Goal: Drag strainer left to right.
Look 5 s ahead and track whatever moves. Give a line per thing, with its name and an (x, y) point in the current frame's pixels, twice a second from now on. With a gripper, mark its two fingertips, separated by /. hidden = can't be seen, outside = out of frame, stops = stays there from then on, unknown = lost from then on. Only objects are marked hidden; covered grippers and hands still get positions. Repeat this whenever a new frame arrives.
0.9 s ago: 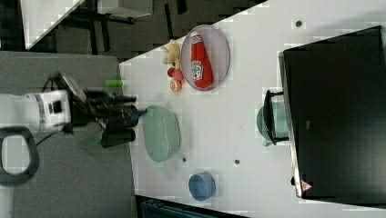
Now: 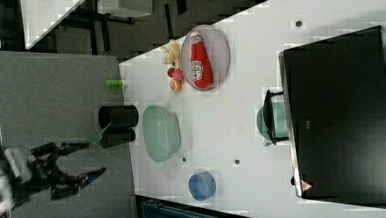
green oval strainer: (161, 133) (161, 133) (161, 134) (163, 136) (167, 137) (176, 133) (186, 130) (204, 128) (224, 126) (231, 125) (231, 125)
black robot gripper: (90, 145)/(106, 169) (121, 140)/(130, 162) (149, 136)/(152, 156) (162, 131)/(165, 152) (174, 126)/(176, 148) (183, 121)/(185, 145) (193, 117)/(194, 142) (212, 113)/(212, 140) (234, 110)/(234, 139) (245, 109)/(245, 139) (227, 115)/(230, 142)

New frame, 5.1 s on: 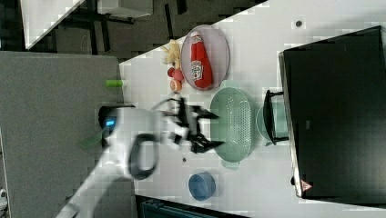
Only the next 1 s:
black robot gripper: (220, 117)/(224, 143) (145, 122)/(157, 149) (116, 130)/(131, 157)

